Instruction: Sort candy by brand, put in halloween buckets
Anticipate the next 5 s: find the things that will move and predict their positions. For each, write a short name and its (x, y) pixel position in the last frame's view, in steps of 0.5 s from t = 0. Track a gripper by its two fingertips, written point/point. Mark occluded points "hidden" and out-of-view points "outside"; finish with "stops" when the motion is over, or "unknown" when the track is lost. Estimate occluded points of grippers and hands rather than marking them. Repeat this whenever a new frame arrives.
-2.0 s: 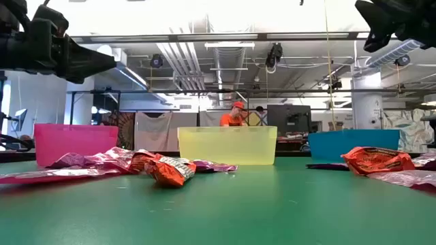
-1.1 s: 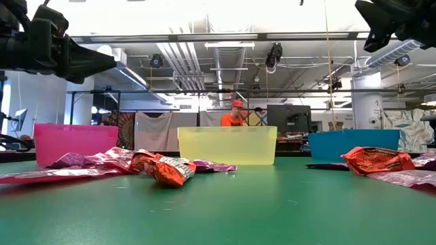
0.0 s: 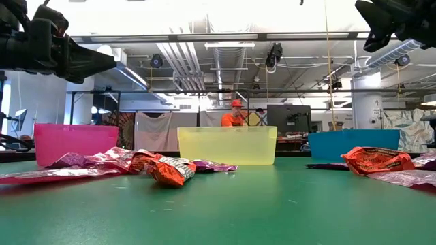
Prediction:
orange candy packet: (377, 161) (377, 161) (377, 161) (377, 161) (377, 161) (377, 161) (377, 161) (377, 161) (364, 142) (239, 88) (234, 110)
robot's left gripper: (115, 63)/(113, 60) (115, 63)/(113, 60) (115, 51)/(114, 43) (113, 37)/(111, 28) (118, 43)/(114, 33) (122, 32)/(117, 21) (128, 37)/(124, 27) (129, 40)/(125, 31) (130, 44)/(126, 34) (133, 41)/(129, 30) (139, 44)/(136, 33)
robot's right gripper: outside/(355, 7) outside/(355, 7) (344, 32)/(339, 41) (339, 65)/(341, 72) (339, 92)/(337, 96) (367, 104)/(363, 111) (375, 134)/(368, 137) (381, 159)/(378, 159) (359, 133)/(359, 133) (240, 85)/(240, 85) (227, 98)/(229, 98)

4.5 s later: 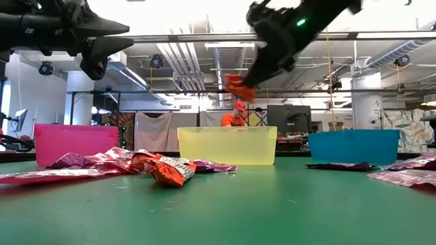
orange candy packet: (239, 88) (234, 110) (229, 133) (223, 155) stops
robot's left gripper: (133, 41)/(129, 30) (139, 44)/(136, 33) (142, 42)/(140, 30) (119, 47)/(122, 32) (79, 102)/(86, 91) (122, 130)/(134, 125) (106, 134)/(120, 136) (99, 144)/(114, 147) (99, 151)/(114, 155) (104, 158)/(120, 161) (105, 159)/(118, 161)
robot's right gripper: (240, 85)/(240, 85) (227, 98)/(229, 98) (235, 94)/(239, 94) (259, 86)/(262, 88) (263, 79)/(265, 81) stops

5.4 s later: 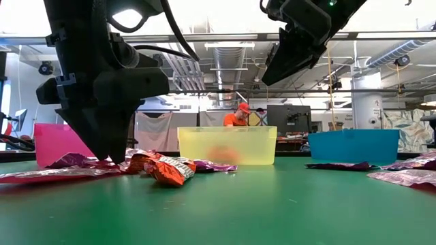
red candy packet: (118, 161) (120, 160) (120, 156) (121, 130) (107, 124) (93, 117) (81, 112) hidden hidden hidden hidden
robot's left gripper: (105, 159)/(119, 161) (103, 171)/(115, 176) (106, 167)/(107, 167) (116, 108)/(116, 108) (84, 74)/(84, 74) (66, 108)/(66, 108) (69, 112)/(72, 113) (95, 94)/(100, 96) (168, 44)/(164, 43) (180, 10)/(175, 4) (182, 9)/(177, 2)
robot's right gripper: (263, 80)/(265, 82) (263, 80)/(265, 82) (264, 81)/(266, 83) (264, 82)/(266, 83) (265, 82)/(267, 84) (267, 86)/(268, 87) (257, 88)/(260, 88) (261, 89)/(264, 92) (345, 108)/(346, 113) (323, 126)/(325, 129) (326, 169)/(329, 166)

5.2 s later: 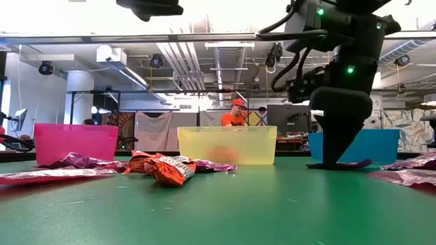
purple candy packet: (341, 165) (344, 165) (344, 165) (345, 165) (343, 164) (342, 163) (345, 164) (345, 164) (349, 163) (352, 162) (345, 164)
robot's left gripper: (182, 11)/(178, 3) (181, 13)/(178, 3) (175, 11)/outside (170, 7)/outside (170, 18)/(164, 3) (170, 18)/(164, 3) (169, 19)/(164, 4) stops
robot's right gripper: (327, 174)/(329, 171) (324, 149)/(324, 149) (323, 123)/(324, 124) (335, 166)/(339, 163) (337, 175)/(340, 172) (337, 173)/(337, 173) (336, 149)/(337, 149) (323, 169)/(328, 164) (329, 179)/(329, 178) (320, 143)/(320, 143) (342, 125)/(342, 125)

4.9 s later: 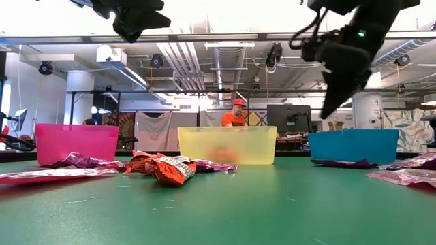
purple candy packet: (345, 164) (345, 164) (347, 164) (342, 163) (336, 166) (332, 165) (327, 160) (321, 152) (315, 143) hidden hidden
robot's left gripper: (169, 21)/(163, 7) (169, 22)/(163, 8) (169, 23)/(163, 9) (169, 23)/(163, 9) (169, 23)/(163, 9) (169, 21)/(163, 7) (170, 21)/(164, 6) (169, 21)/(164, 6) (169, 21)/(164, 7) (172, 21)/(167, 6) (179, 30)/(176, 16)
robot's right gripper: (325, 119)/(325, 119) (351, 160)/(342, 154) (364, 189)/(356, 180) (351, 183)/(351, 183) (332, 138)/(332, 138) (321, 155)/(319, 153) (333, 200)/(332, 190) (323, 193)/(323, 193) (304, 140)/(304, 140) (325, 90)/(325, 90) (350, 106)/(353, 105)

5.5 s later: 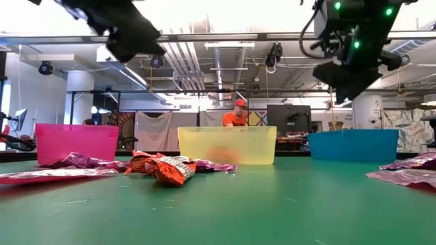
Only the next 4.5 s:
orange candy packet: (156, 164) (156, 164) (156, 164) (158, 154) (162, 137) (181, 100) (212, 104) (206, 155) stops
robot's left gripper: (161, 52)/(157, 37) (146, 98)/(139, 88) (159, 137)/(155, 136) (154, 164)/(150, 170) (155, 164)/(153, 167) (182, 86)/(181, 87) (208, 103)/(208, 103) (209, 105)/(208, 106) (215, 55)/(212, 51) (206, 7)/outside
robot's right gripper: (339, 101)/(349, 98) (322, 86)/(333, 85) (321, 84)/(335, 84) (321, 86)/(336, 86) (320, 86)/(335, 86) (319, 85)/(334, 86) (318, 85)/(333, 85) (316, 85)/(330, 85) (347, 74)/(335, 89) (415, 164)/(383, 159)

